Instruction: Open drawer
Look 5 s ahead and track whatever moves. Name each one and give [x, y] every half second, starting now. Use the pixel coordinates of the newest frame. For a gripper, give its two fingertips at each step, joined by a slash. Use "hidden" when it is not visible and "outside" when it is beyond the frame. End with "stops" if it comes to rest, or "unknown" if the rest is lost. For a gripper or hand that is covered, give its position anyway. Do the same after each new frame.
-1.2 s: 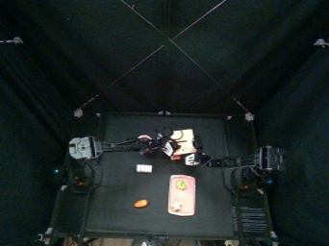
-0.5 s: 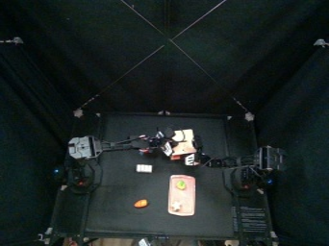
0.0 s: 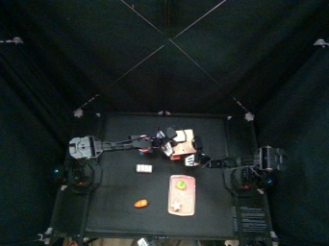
red wooden drawer: [180, 149] [181, 151] [180, 157] stops
robot's right gripper: [179, 159]/[183, 158] [178, 165]/[182, 164] [177, 173]/[181, 171] [176, 183]/[179, 181] [177, 180]/[180, 178] [176, 179]/[183, 176] [173, 182]/[181, 179] [176, 182]/[185, 178] [174, 176]/[183, 172] [173, 174]/[182, 171] [173, 171]/[182, 168]

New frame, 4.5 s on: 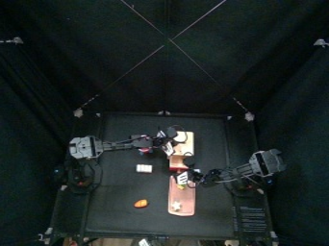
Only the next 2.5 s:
robot's right gripper: [173, 174]/[182, 171] [173, 171]/[182, 168] [175, 169]/[183, 167] [176, 168]/[182, 167] [174, 172]/[180, 170] [174, 177]/[180, 175]

